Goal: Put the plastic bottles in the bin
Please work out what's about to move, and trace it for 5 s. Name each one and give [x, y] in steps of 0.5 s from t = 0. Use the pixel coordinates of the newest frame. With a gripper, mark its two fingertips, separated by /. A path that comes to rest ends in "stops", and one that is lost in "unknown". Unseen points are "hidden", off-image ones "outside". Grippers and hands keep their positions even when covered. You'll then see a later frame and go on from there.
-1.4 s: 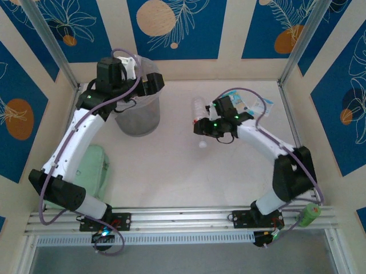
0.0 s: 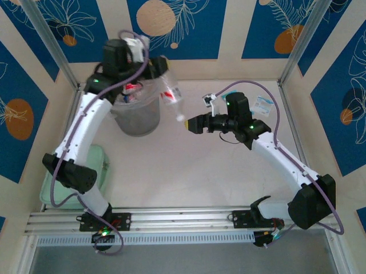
clear plastic bottle with white cap: [169, 88] [124, 64] [119, 72] [125, 76] [125, 78] [124, 79] [124, 78] [124, 78] [124, 78] [146, 73] [166, 70]
gray bin with clear liner: [132, 96] [132, 96] [132, 96] [133, 96] [131, 96] [129, 96] [129, 96] [129, 96] [129, 96] [150, 90] [168, 88]
robot's left gripper: [159, 64]/[168, 63] [97, 31]/[111, 30] [114, 55]/[125, 56] [122, 58]/[137, 61] [126, 59]/[145, 63] [131, 62]/[140, 63] [130, 58]/[144, 60] [70, 69]/[84, 60] [93, 80]/[101, 72] [121, 75]/[128, 68] [141, 73]/[156, 66]
robot's right gripper: [187, 120]/[198, 118] [191, 122]/[202, 120] [192, 125]/[204, 124] [189, 127]/[201, 126] [187, 130]/[199, 129] [185, 132]/[197, 130] [185, 132]/[197, 131] [185, 132]/[197, 130] [185, 133]/[198, 131] [186, 132]/[199, 130] [207, 121]/[222, 121]

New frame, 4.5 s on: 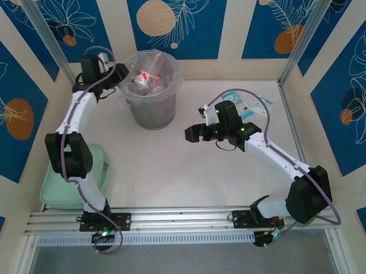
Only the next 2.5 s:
clear plastic bottle with white cap: [146, 73] [166, 70] [174, 70] stops
gray bin with clear liner: [150, 90] [168, 88] [174, 87] stops
robot's left gripper: [122, 75]/[129, 68] [141, 73]/[155, 66] [92, 89]/[116, 87] [100, 135]/[121, 132] [100, 128]/[120, 125] [103, 125]/[124, 124]
robot's right gripper: [187, 132]/[200, 130] [207, 121]/[222, 121] [233, 119]/[253, 124] [247, 131]/[266, 136] [239, 125]/[258, 129] [238, 126]/[256, 129]

